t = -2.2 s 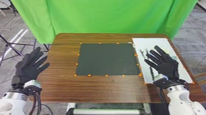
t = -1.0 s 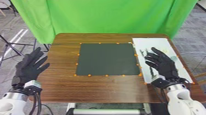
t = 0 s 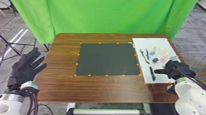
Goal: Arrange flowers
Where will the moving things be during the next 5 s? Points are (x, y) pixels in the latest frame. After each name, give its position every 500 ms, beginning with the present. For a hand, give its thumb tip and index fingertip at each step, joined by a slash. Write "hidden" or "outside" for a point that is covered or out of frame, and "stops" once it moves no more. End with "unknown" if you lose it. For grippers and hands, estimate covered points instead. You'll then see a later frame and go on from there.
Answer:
straight dark green sprig: (152, 73) (152, 73) (152, 74) (151, 74) (150, 74) (142, 61) (126, 60) (107, 62) (94, 65) (91, 68) (91, 68)
left hand: (46, 65)/(44, 57) (46, 65)/(45, 57) (47, 65)/(45, 57) (47, 65)/(45, 57) (44, 64)/(42, 57) (36, 67)/(35, 59) (36, 69)/(35, 62) (38, 71)/(38, 63) (42, 71)/(41, 63) (46, 70)/(45, 62) (47, 70)/(46, 62)
right hand: (154, 71)/(165, 68) (151, 75)/(161, 71) (149, 77)/(156, 73) (148, 77)/(151, 73) (147, 77)/(150, 73) (139, 65)/(142, 62) (123, 63)/(126, 60) (106, 65)/(108, 61) (93, 68)/(94, 64) (90, 71)/(91, 67) (89, 71)/(90, 67)

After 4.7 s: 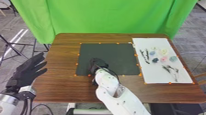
branched sprig with pale buds: (171, 72) (171, 72) (171, 72) (171, 72) (171, 72) (171, 72) (172, 72) (173, 72) (175, 73) (166, 53) (125, 52)
left hand: (47, 70)/(46, 62) (47, 70)/(46, 63) (47, 70)/(46, 63) (44, 72)/(43, 65) (42, 72)/(42, 65) (41, 73)/(40, 65) (40, 73)/(39, 66) (40, 73)/(39, 66) (40, 73)/(39, 66) (39, 73)/(38, 65) (41, 73)/(40, 65)
right hand: (89, 71)/(90, 67) (89, 71)/(90, 66) (88, 73)/(91, 66) (92, 68)/(99, 62) (127, 67)/(135, 62) (161, 65)/(171, 62) (169, 69)/(177, 66) (169, 73)/(175, 70) (171, 77)/(174, 73) (161, 58)/(164, 55) (121, 57)/(124, 53)

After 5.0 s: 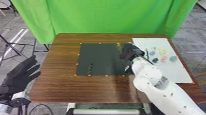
branched sprig with pale buds: (125, 52) (112, 61) (106, 65) stops
forked dark green sprig: (145, 56) (145, 56) (145, 56) (145, 56) (145, 56) hidden hidden (145, 56) (145, 56) (143, 55) (139, 55)
right hand: (121, 57)/(124, 53) (110, 66)/(112, 62) (106, 70)/(107, 65) (105, 70)/(108, 65) (101, 66)/(108, 60) (128, 53)/(136, 49) (135, 57)/(141, 53) (141, 60)/(146, 56) (141, 60)/(144, 57) (138, 58)/(141, 55) (134, 59)/(137, 55)

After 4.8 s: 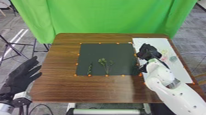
forked dark green sprig: (142, 52) (136, 59) (133, 64) (134, 62) (134, 62) (132, 62) (127, 64) (123, 66) (119, 66) stops
right hand: (137, 56)/(140, 52) (129, 64)/(132, 60) (126, 68)/(130, 64) (135, 59)/(143, 56) (133, 63)/(138, 59) (130, 67)/(132, 62) (124, 70)/(126, 64) (120, 71)/(122, 65) (117, 70)/(122, 65) (124, 65)/(132, 60) (147, 61)/(152, 54)

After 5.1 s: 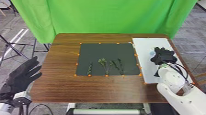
dark blue flower: hidden hidden (152, 60) (121, 54) hidden hidden hidden hidden (80, 72) stops
left hand: (42, 74)/(41, 66) (39, 73)/(39, 65) (36, 72)/(36, 64) (32, 68)/(31, 61) (35, 68)/(35, 60) (37, 67)/(37, 60) (39, 66)/(39, 59) (40, 66)/(40, 59) (40, 66)/(40, 59) (39, 69)/(38, 61) (38, 71)/(37, 63)
right hand: (152, 60)/(156, 53) (150, 60)/(154, 54) (149, 59)/(152, 55) (118, 54)/(120, 49) (85, 63)/(84, 58) (79, 67)/(77, 60) (78, 69)/(76, 61) (78, 71)/(76, 61) (78, 70)/(77, 60) (115, 66)/(117, 57) (152, 62)/(157, 55)

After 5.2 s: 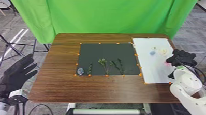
pink flower: (167, 62) (162, 61) (157, 59) (115, 50) (99, 56) (92, 57) stops
left hand: (37, 72)/(36, 64) (37, 71)/(37, 64) (37, 71)/(37, 64) (40, 72)/(40, 65) (42, 71)/(42, 64) (44, 70)/(44, 63) (44, 69)/(44, 62) (43, 69)/(43, 62) (41, 73)/(40, 66) stops
right hand: (166, 61)/(173, 54) (161, 60)/(166, 55) (156, 60)/(159, 55) (116, 51)/(116, 46) (99, 57)/(99, 51) (91, 58)/(91, 53) (89, 58)/(91, 52) (90, 56)/(93, 48) (136, 42)/(142, 34) (167, 57)/(175, 50) (169, 61)/(174, 56)

